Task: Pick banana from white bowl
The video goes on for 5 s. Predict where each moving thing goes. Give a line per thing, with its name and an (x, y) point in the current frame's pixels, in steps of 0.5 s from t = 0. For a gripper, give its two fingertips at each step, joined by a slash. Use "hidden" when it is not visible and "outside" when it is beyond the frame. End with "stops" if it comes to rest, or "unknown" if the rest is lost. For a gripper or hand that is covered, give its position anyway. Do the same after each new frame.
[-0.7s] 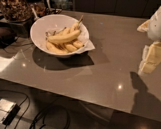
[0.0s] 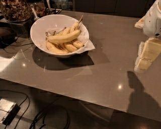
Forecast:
robot gripper: (138, 71)/(136, 26) (122, 56)/(122, 14) (106, 40)/(108, 3) (103, 37)/(105, 2) (91, 34)/(93, 5) (78, 37)/(79, 12) (74, 38)/(74, 15) (72, 38)/(72, 16) (67, 41)/(68, 21) (66, 44)/(66, 24) (65, 46)/(66, 27)

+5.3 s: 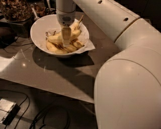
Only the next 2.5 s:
yellow banana: (64, 38) (64, 38) (64, 38) (64, 37) (64, 35) (65, 34)
robot gripper: (66, 46)/(66, 28) (66, 44)/(66, 31) (66, 42)/(66, 34) (65, 41)/(65, 34) (66, 41)/(66, 33) (67, 40)/(68, 32)

